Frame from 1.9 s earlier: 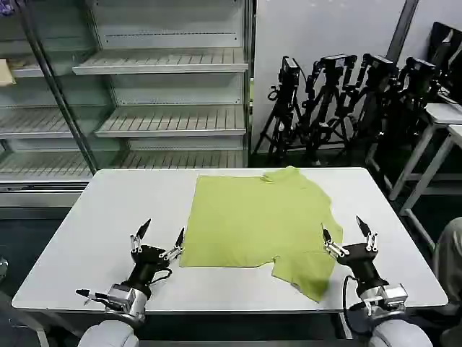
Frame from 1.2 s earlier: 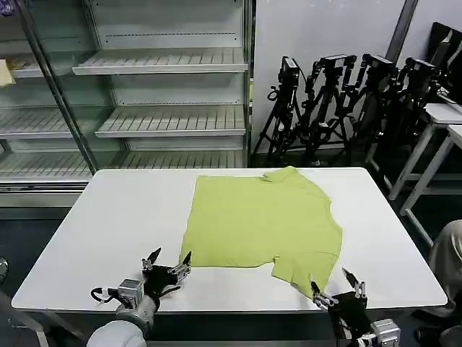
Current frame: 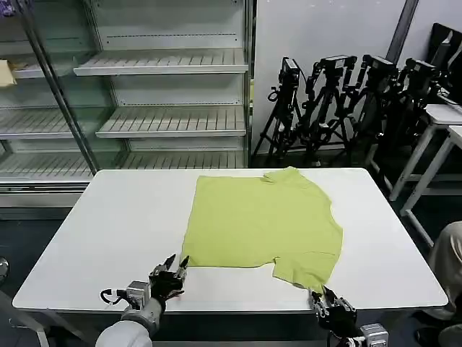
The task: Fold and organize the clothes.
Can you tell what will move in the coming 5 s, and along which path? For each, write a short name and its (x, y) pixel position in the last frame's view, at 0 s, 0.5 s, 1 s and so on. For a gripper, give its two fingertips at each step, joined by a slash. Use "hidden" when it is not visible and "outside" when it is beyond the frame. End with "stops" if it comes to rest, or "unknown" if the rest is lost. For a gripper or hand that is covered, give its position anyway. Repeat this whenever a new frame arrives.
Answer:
lime green T-shirt: (264, 226) (264, 225) (264, 221) (262, 213) (260, 208) (259, 206) (259, 205) (260, 204) (261, 205) (260, 207) (258, 211)
robot's left gripper: (181, 259)/(181, 259) (184, 256)/(184, 256) (184, 243)/(184, 243) (188, 223)/(189, 223) (190, 215)/(190, 215) (191, 211)/(192, 211) (191, 212)/(192, 212) (177, 212)/(199, 214) (179, 217)/(201, 221) (190, 222)/(190, 222) (192, 228)/(192, 228)
robot's right gripper: (317, 288)/(317, 288) (317, 278)/(317, 278) (319, 255)/(319, 255) (312, 223)/(312, 223) (309, 203)/(309, 203) (308, 199)/(308, 199) (307, 199)/(307, 199) (300, 201)/(322, 197) (312, 217)/(335, 213) (326, 231)/(326, 231) (326, 235)/(326, 235)

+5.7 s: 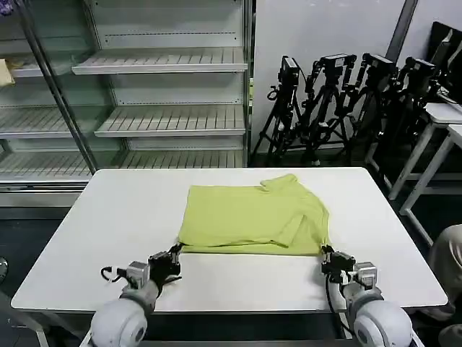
lime green T-shirt: (256, 218) (247, 238) (244, 251) stops
robot's left gripper: (182, 239)/(183, 239) (167, 263)/(168, 264) (142, 277)/(170, 282) (134, 268)/(164, 273) (144, 240)/(171, 247) (151, 213)/(175, 219) (160, 203)/(180, 209) (161, 203)/(181, 209) (173, 209)/(174, 209) stops
robot's right gripper: (322, 243)/(322, 243) (322, 262)/(322, 262) (308, 283)/(335, 276) (312, 268)/(340, 261) (298, 217)/(323, 213) (282, 188)/(305, 185) (283, 192)/(304, 190) (281, 195)/(301, 193) (286, 197)/(286, 197) stops

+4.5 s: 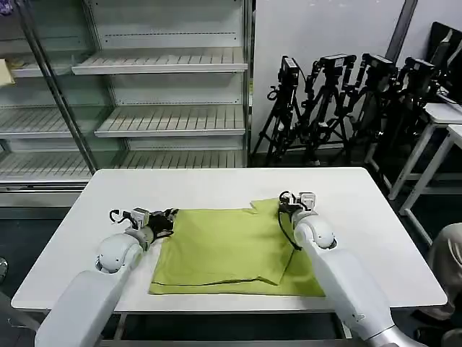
lime green T-shirt: (243, 251) (243, 250) (242, 253) (240, 257) (238, 262) stops
robot's left gripper: (176, 210)/(176, 210) (176, 208)/(176, 208) (175, 207)/(175, 207) (169, 217)/(169, 217) (172, 231)/(173, 231) (173, 239)/(173, 239) (170, 241)/(170, 241) (158, 240)/(181, 248) (153, 239)/(178, 245) (148, 258)/(175, 257) (164, 263)/(165, 263)
robot's right gripper: (284, 198)/(284, 198) (286, 197)/(286, 197) (291, 198)/(291, 198) (292, 210)/(292, 210) (296, 225)/(296, 225) (298, 230)/(298, 230) (300, 234)/(300, 234) (288, 241)/(313, 236) (298, 240)/(323, 235) (304, 240)/(330, 236) (304, 243)/(330, 238)

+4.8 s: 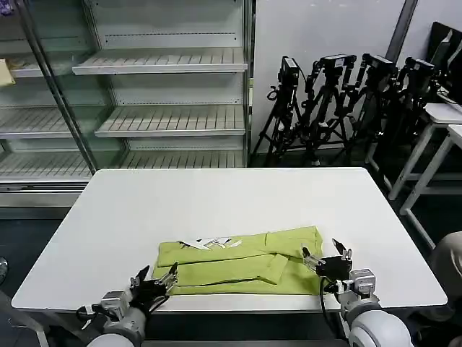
lime green T-shirt: (238, 265) (240, 265) (235, 263) (184, 261) (160, 258) (166, 258) (176, 259) (186, 260) stops
robot's left gripper: (161, 261)/(162, 261) (166, 262)/(167, 262) (165, 260)/(166, 260) (119, 251)/(120, 251) (76, 227)/(76, 227) (137, 233)/(138, 233) (183, 234)/(183, 234) (205, 240)/(205, 240) (197, 237)/(221, 246) (204, 228)/(230, 236) (165, 232)/(191, 236)

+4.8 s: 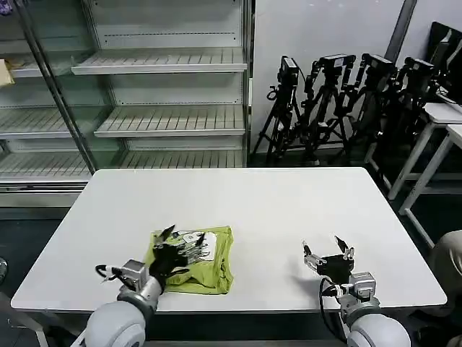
lime green T-shirt: (188, 261) (189, 261) (190, 261) (191, 261) (187, 260) (121, 254) (30, 228) (116, 255) (173, 253) (198, 245) (214, 247)
robot's left gripper: (183, 222)/(209, 230) (147, 246)/(174, 246) (149, 253)/(155, 252) (162, 252)/(162, 252) (161, 253)/(162, 253) (106, 241)/(106, 241) (22, 208)/(23, 208) (125, 244)/(126, 244) (201, 242)/(201, 242) (217, 212)/(243, 222) (219, 196)/(246, 203)
robot's right gripper: (306, 240)/(333, 235) (304, 238)/(331, 233) (302, 241)/(329, 235) (301, 242)/(327, 236) (301, 242)/(327, 236) (295, 240)/(321, 234) (290, 238)/(316, 231) (295, 237)/(320, 231) (301, 234)/(327, 228) (325, 215)/(353, 210) (332, 202)/(361, 199)

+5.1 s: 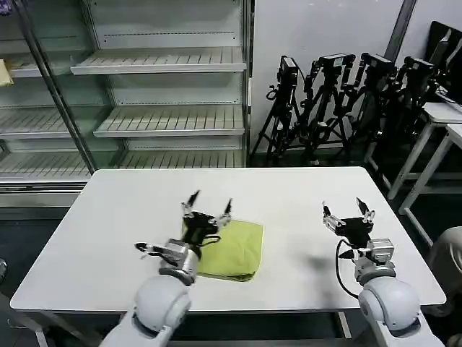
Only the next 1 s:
robot's left gripper: (208, 191)/(235, 199) (154, 198)/(183, 205) (138, 205)/(168, 214)
robot's right gripper: (328, 201)/(356, 197) (302, 201)/(328, 196) (300, 202)/(326, 198)

